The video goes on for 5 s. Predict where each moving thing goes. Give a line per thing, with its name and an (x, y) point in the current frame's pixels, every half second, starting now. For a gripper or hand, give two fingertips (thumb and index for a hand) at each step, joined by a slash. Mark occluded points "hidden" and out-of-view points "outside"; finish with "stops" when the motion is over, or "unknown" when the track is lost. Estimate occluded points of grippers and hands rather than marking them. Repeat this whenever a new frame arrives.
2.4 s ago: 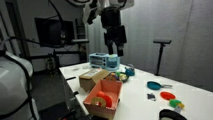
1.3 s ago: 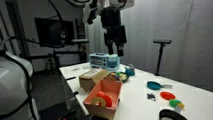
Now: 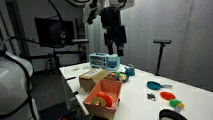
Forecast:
hand of person in pink on the right: outside outside outside outside outside outside outside (6, 37)/(8, 37) (15, 32)/(18, 33) (21, 29)/(25, 28) (27, 27)/(32, 26)

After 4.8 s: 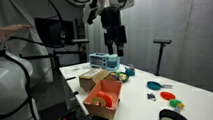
hand of person in pink on the right: (28, 27)/(32, 26) (26, 27)/(30, 26) (26, 30)/(29, 30) (25, 33)/(28, 34) outside outside outside outside outside outside outside
hand of person in navy on the left: outside outside outside outside outside outside outside (193, 71)/(192, 72) (187, 71)/(185, 72) (177, 70)/(175, 71) (176, 71)/(174, 71)
hand of person in navy on the right: outside outside outside outside outside outside outside (191, 83)/(186, 85) (181, 83)/(176, 84) (165, 83)/(161, 84) (164, 84)/(159, 86)

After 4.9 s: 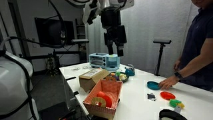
hand of person in pink on the left: outside outside outside outside outside (33, 56)/(37, 61) (65, 58)/(67, 60) (90, 60)/(93, 61) (106, 67)/(110, 68) (119, 66)/(124, 68) (135, 77)/(141, 78)
hand of person in navy on the left: (176, 70)/(174, 71) (174, 72)/(172, 73) (176, 72)/(174, 73) outside (177, 71)/(175, 72) outside (178, 73)/(176, 74) stops
hand of person in navy on the right: (162, 84)/(158, 86) (166, 83)/(161, 86) (154, 74)/(148, 76) (164, 81)/(157, 82) (167, 80)/(161, 81) (158, 71)/(153, 73) (170, 78)/(165, 81) (172, 79)/(167, 82) stops

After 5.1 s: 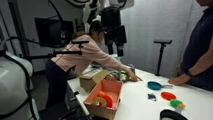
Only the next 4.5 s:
hand of person in pink on the left: (137, 79)/(143, 80) (138, 79)/(143, 81) (123, 68)/(127, 70) (107, 57)/(110, 59) (88, 48)/(90, 50) (57, 60)/(60, 64) (34, 62)/(36, 66) outside outside outside
hand of person in pink on the right: outside outside outside outside (79, 57)/(80, 60) outside (62, 67)/(65, 67) (57, 67)/(60, 68) (52, 68)/(55, 70) (55, 70)/(58, 72)
hand of person in navy on the left: (177, 73)/(176, 74) (177, 72)/(176, 74) (176, 71)/(175, 73) (176, 70)/(174, 72) (173, 70)/(170, 71) (173, 70)/(170, 71) (169, 66)/(164, 66) (176, 70)/(174, 71) stops
hand of person in navy on the right: (172, 79)/(168, 82) (173, 79)/(168, 82) (172, 79)/(167, 81) (171, 78)/(166, 80) (170, 78)/(164, 79) (170, 78)/(164, 79) (170, 78)/(164, 79) (168, 78)/(163, 79) (167, 78)/(161, 79) (166, 78)/(160, 79)
gripper: (120, 57)/(112, 55) (120, 57)/(112, 55) (120, 57)/(112, 55) (120, 57)/(112, 55) (120, 57)/(112, 55) (120, 57)/(112, 55) (118, 63)/(109, 61) (89, 81)/(90, 75) (46, 77)/(66, 72) (25, 68)/(55, 66)

